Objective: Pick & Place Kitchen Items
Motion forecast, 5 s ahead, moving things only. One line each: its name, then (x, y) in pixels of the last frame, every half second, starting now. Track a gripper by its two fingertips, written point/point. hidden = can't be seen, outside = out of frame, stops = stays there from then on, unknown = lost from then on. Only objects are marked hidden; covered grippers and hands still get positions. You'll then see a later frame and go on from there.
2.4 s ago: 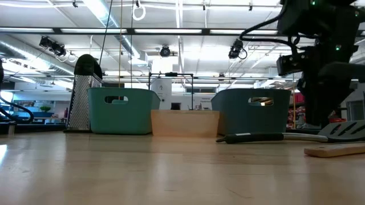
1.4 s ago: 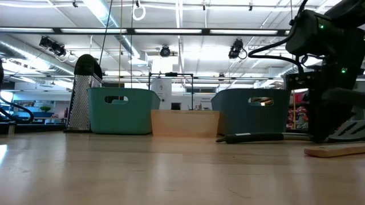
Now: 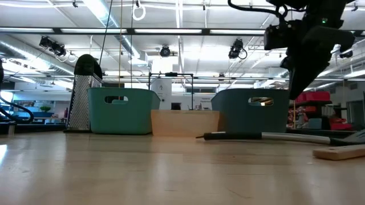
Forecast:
black slotted spatula: (294, 137) (294, 137) (293, 137) (293, 138) (291, 120) (281, 56) (267, 13) (249, 0) (229, 0) (224, 0) (216, 0)
robot's right gripper: (291, 99)/(291, 100) (303, 118)/(299, 120) (293, 142)/(288, 141) (294, 151)/(291, 149) (278, 127)/(276, 125) (259, 67)/(258, 68) outside outside outside outside outside

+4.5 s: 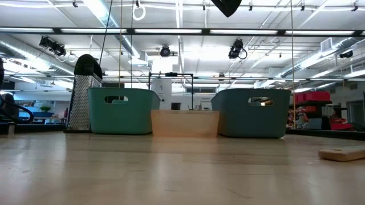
black slotted spatula: (224, 0) (216, 0) (181, 2) (150, 13) (130, 27) (129, 43) (128, 58) (129, 75) (130, 92) (132, 108) (135, 109)
robot's left gripper: outside outside outside outside (142, 7)/(144, 6) (138, 27)/(141, 26) (140, 49)/(142, 48) (140, 60)/(142, 59) (141, 76)/(143, 75) (141, 89)/(146, 87) (143, 88)/(149, 87)
robot's right gripper: outside outside outside outside outside outside outside outside (208, 4)/(209, 8) (207, 8)/(208, 12) (211, 12)/(211, 16)

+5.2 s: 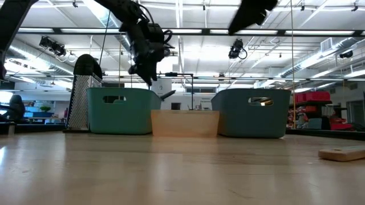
slotted wooden spatula: hidden hidden hidden hidden hidden (364, 140) (364, 139) (362, 138) (356, 137) stops
robot's left gripper: (150, 86)/(155, 82) (173, 71)/(174, 63) (180, 59)/(177, 49) (185, 47)/(182, 35) (188, 40)/(184, 27) stops
robot's right gripper: (229, 32)/(229, 35) (290, 52)/(287, 57) outside outside outside outside outside outside/(363, 136) (352, 124)/(347, 127) (339, 123)/(352, 128) (342, 140)/(361, 143)

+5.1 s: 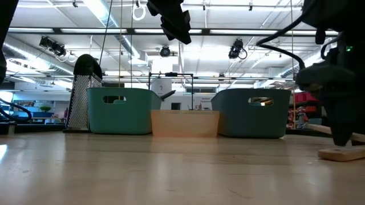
slotted wooden spatula: (356, 137) (350, 136) (332, 104) (324, 45) (305, 15) (271, 8) (238, 0) (240, 3) (242, 6) (242, 6) (214, 6)
robot's left gripper: (188, 40)/(183, 26) (188, 40)/(183, 26) (189, 39)/(184, 26) (209, 26)/(205, 12) outside outside outside outside outside outside outside
robot's right gripper: (340, 145)/(360, 148) (349, 154)/(357, 154) (312, 119)/(317, 123) (262, 12)/(262, 24) outside outside outside outside outside outside outside

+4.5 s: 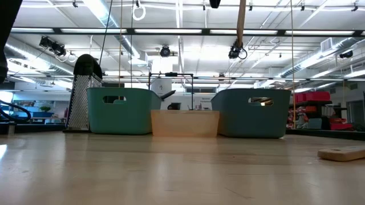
slotted wooden spatula: (242, 6) (214, 6) (180, 9) (153, 16) (138, 26) (132, 40) (130, 57) (130, 69) (130, 77) (130, 77) hidden
robot's left gripper: outside outside outside (166, 7)/(167, 3) (152, 14)/(153, 11) (136, 32)/(139, 29) (133, 54)/(136, 52) (133, 65)/(136, 63) (134, 74)/(138, 73) stops

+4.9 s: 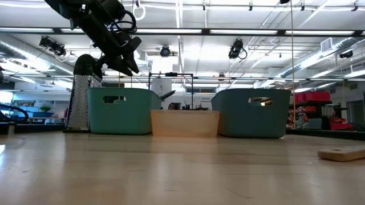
flat-handled wooden spoon: (362, 152) (362, 152) (362, 152) (362, 152) (362, 152) (362, 152) (363, 153) (364, 153) (362, 151) (350, 132) (326, 94)
robot's right gripper: outside outside outside (335, 51)/(322, 60) outside outside outside outside outside outside (354, 102)/(345, 102)

